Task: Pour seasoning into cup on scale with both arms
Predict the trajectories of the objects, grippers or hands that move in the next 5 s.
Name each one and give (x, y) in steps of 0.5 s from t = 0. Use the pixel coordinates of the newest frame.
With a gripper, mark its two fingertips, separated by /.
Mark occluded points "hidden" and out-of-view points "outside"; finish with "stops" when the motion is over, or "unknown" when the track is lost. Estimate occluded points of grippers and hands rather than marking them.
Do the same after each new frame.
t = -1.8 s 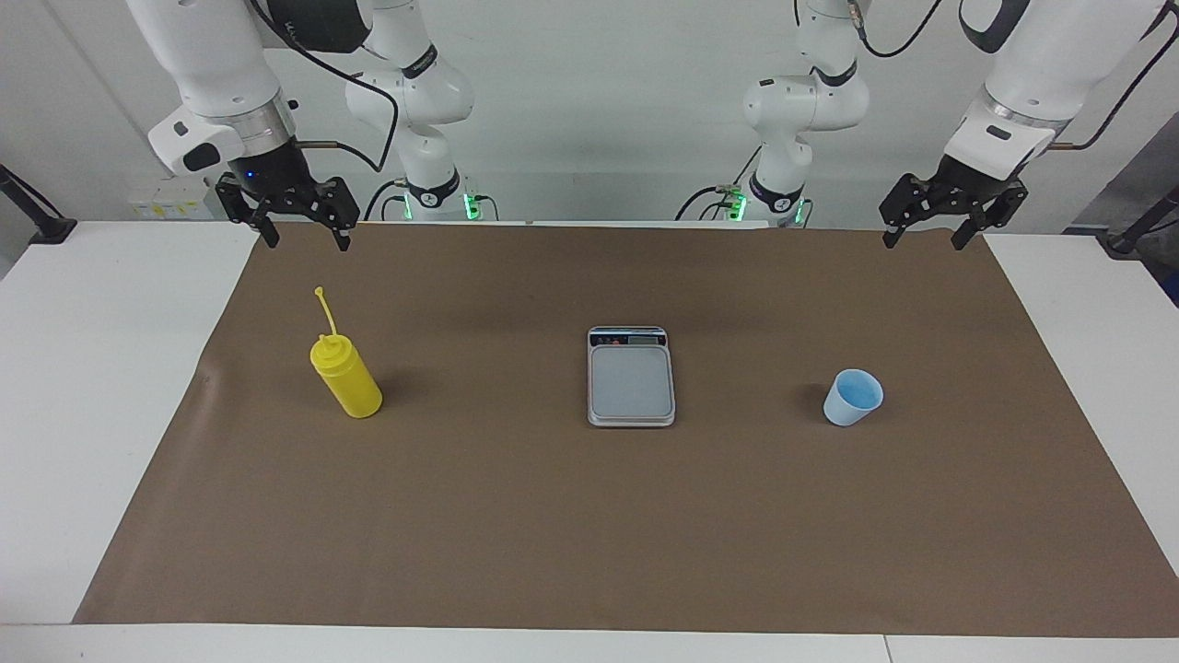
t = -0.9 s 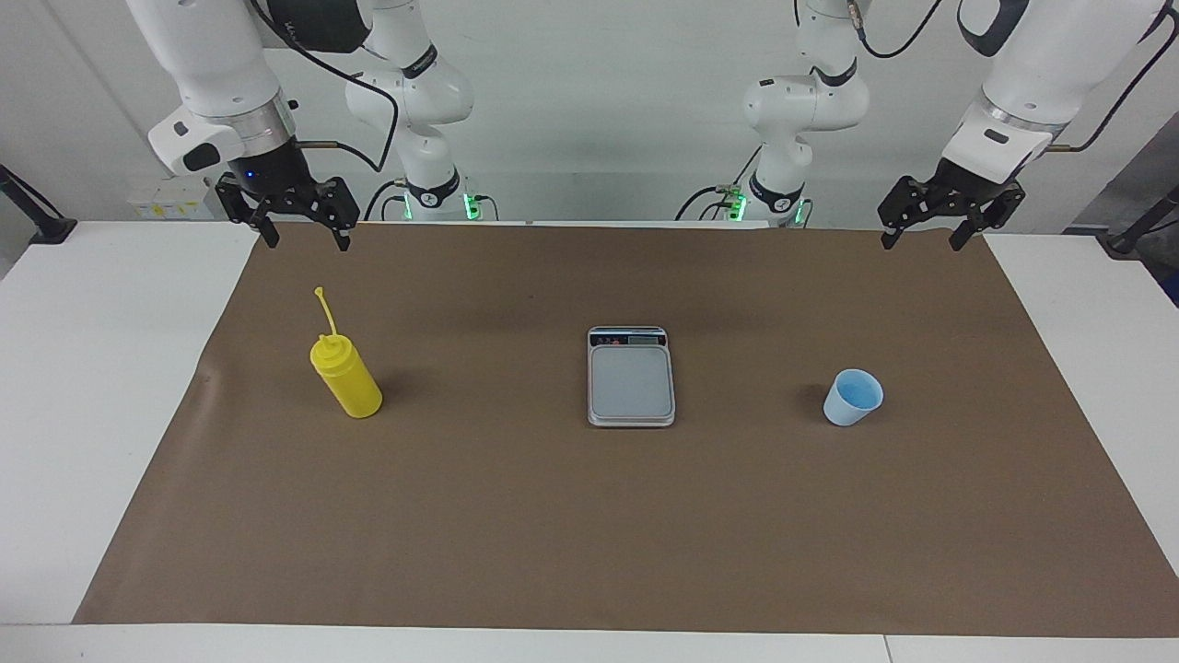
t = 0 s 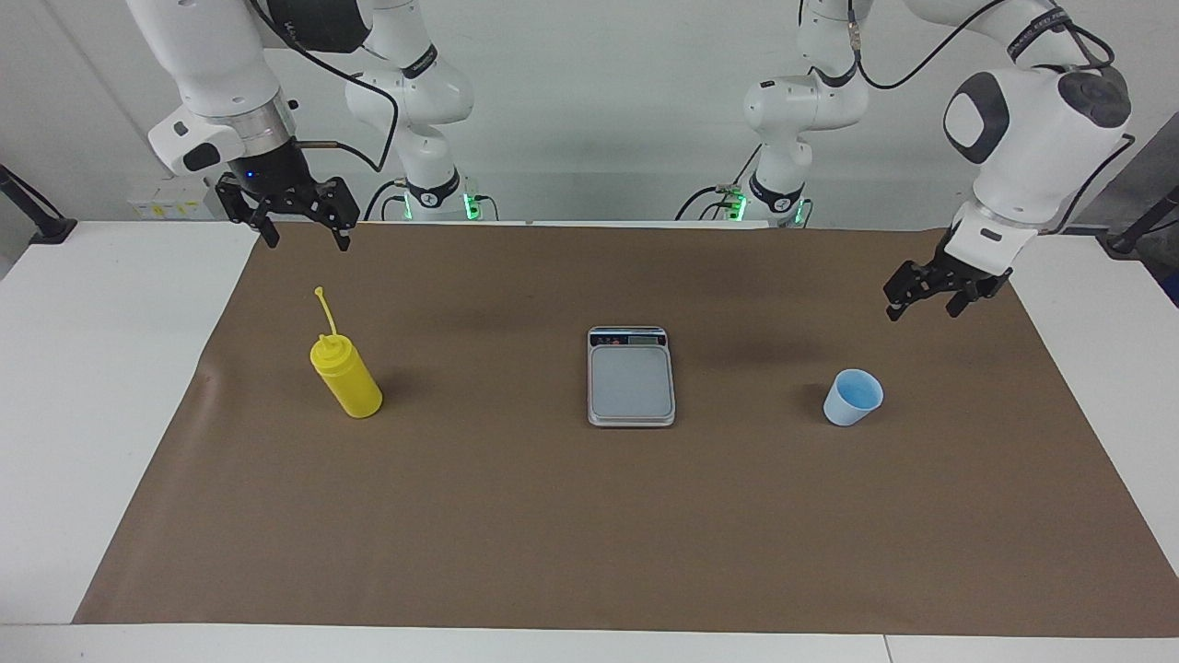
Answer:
light blue cup: (853, 396) (853, 396) (853, 396) (853, 396) (850, 388) (858, 375) (842, 352) (771, 339) (687, 351) (654, 368) (641, 375)
robot's left gripper: (897, 316)/(953, 312) (880, 372)/(930, 366) (862, 387)/(909, 379) (848, 389)/(888, 381) (862, 390)/(867, 389) (877, 383)/(879, 383) (874, 352)/(876, 351) (787, 340)/(789, 340) (708, 354)/(710, 354) (667, 373)/(669, 373) (658, 375)/(660, 375)

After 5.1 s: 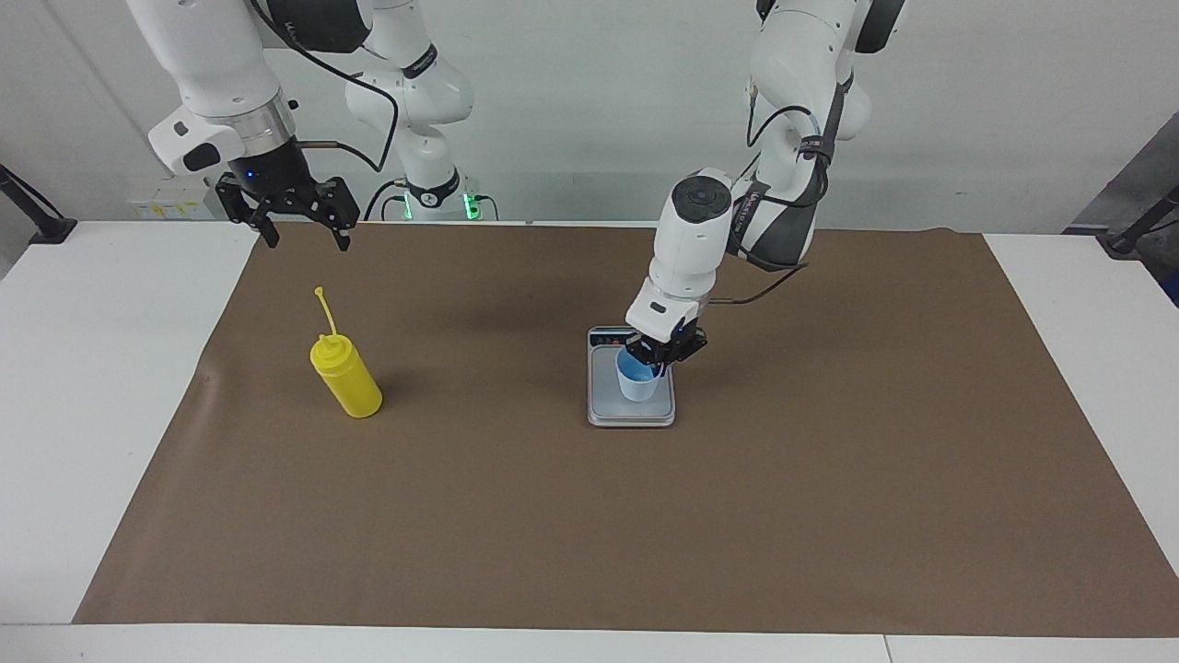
robot's left gripper: (656, 375)/(658, 375) (655, 379)/(656, 379) (649, 380)/(662, 378) (653, 369)/(704, 362) (740, 346)/(796, 341) (831, 315)/(893, 316) (864, 289)/(927, 292) (880, 269)/(944, 276) (879, 268)/(944, 275) (889, 239)/(955, 246) (888, 239)/(954, 242)
robot's right gripper: (276, 243)/(343, 246) (276, 243)/(343, 246) (277, 242)/(343, 245) (272, 232)/(336, 237) (268, 228)/(332, 233) (232, 260)/(295, 248) (240, 305)/(295, 274) (265, 345)/(310, 308) (305, 365)/(344, 326) (322, 377)/(360, 337) (330, 390)/(368, 351)

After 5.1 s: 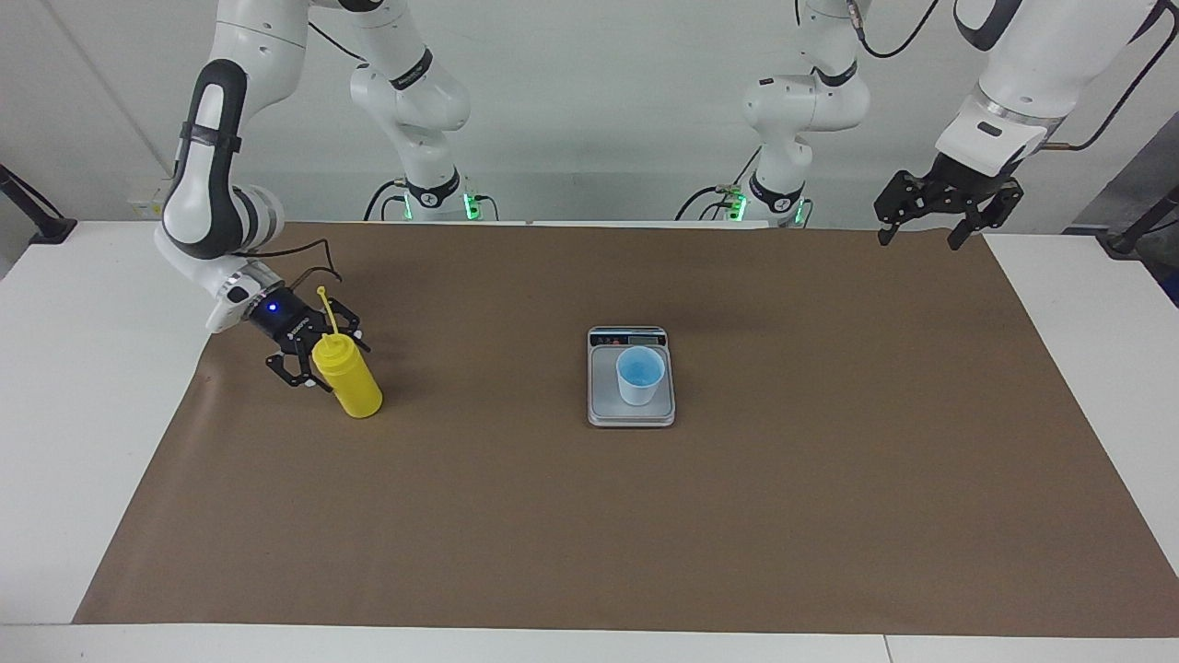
yellow squeeze bottle: (346, 374) (357, 376) (354, 372) (402, 361) (487, 365) (505, 368) (524, 381) (546, 388) (558, 392) stops
robot's right gripper: (333, 391)/(369, 353) (352, 394)/(375, 369) (348, 393)/(370, 367) (398, 382)/(419, 354) (482, 383)/(504, 360) (508, 385)/(521, 364) (535, 398)/(541, 376) (556, 402)/(554, 381) (571, 408)/(561, 390) (582, 404)/(566, 387) (584, 403)/(568, 387)

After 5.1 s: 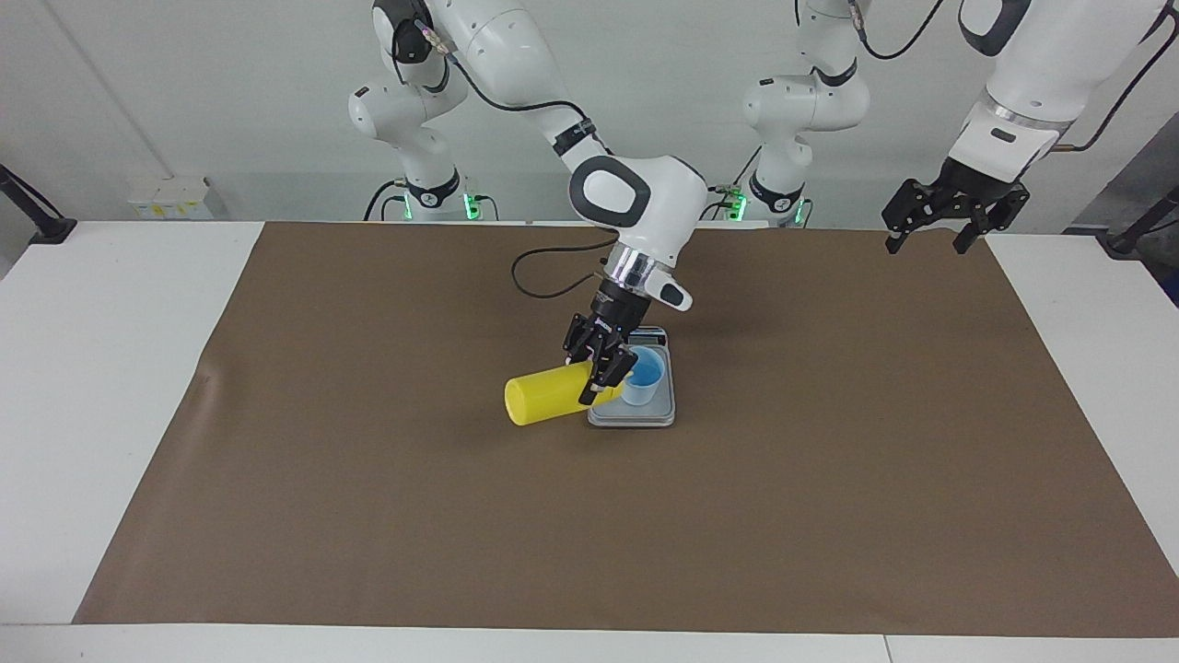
yellow squeeze bottle: (566, 389) (567, 387) (565, 380) (545, 366) (514, 347) (469, 332) (438, 339) (403, 347) (379, 353) (367, 355) (360, 349)
robot's right gripper: (584, 404)/(568, 387) (583, 403)/(567, 387) (587, 396)/(571, 380) (553, 380)/(549, 362) (519, 363)/(528, 343) (466, 352)/(488, 332) (434, 362)/(460, 340) (395, 364)/(420, 341) (372, 372)/(396, 350) (365, 373)/(389, 352) (353, 363)/(378, 342)

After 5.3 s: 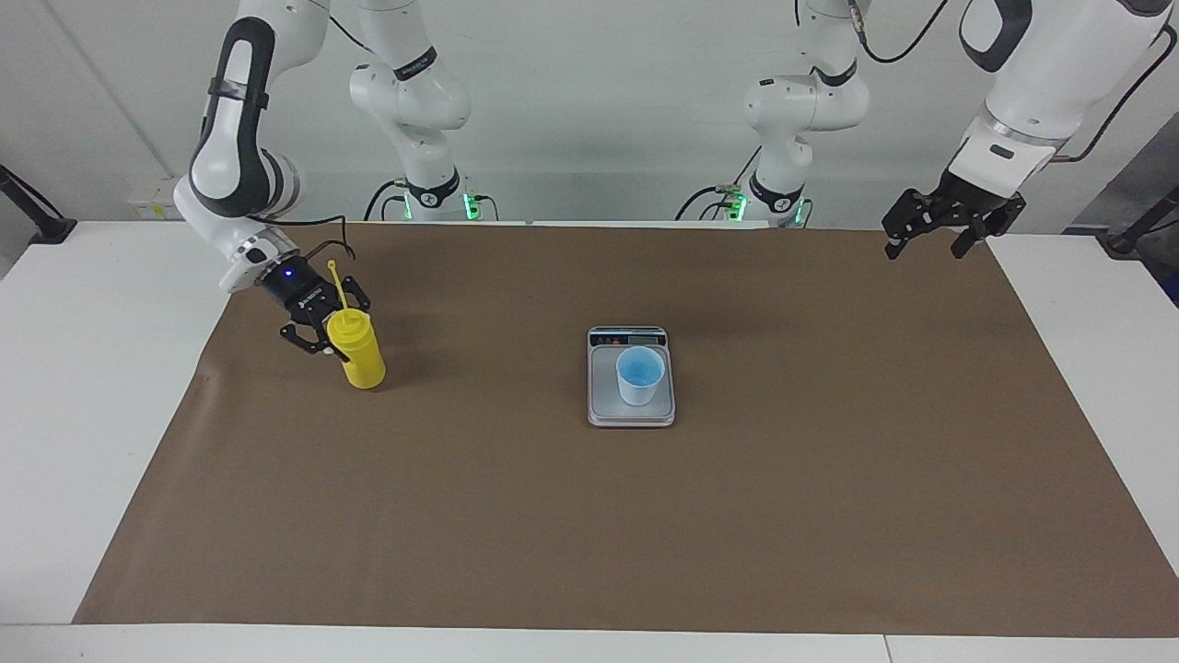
robot's right gripper: (352, 361)/(375, 340) (342, 363)/(378, 332) (328, 360)/(370, 325) (314, 345)/(349, 310) (268, 337)/(304, 302) (261, 301)/(301, 263) (290, 273)/(344, 240) (315, 251)/(380, 237) (328, 234)/(394, 233) (312, 234)/(380, 234) (308, 242)/(377, 242)

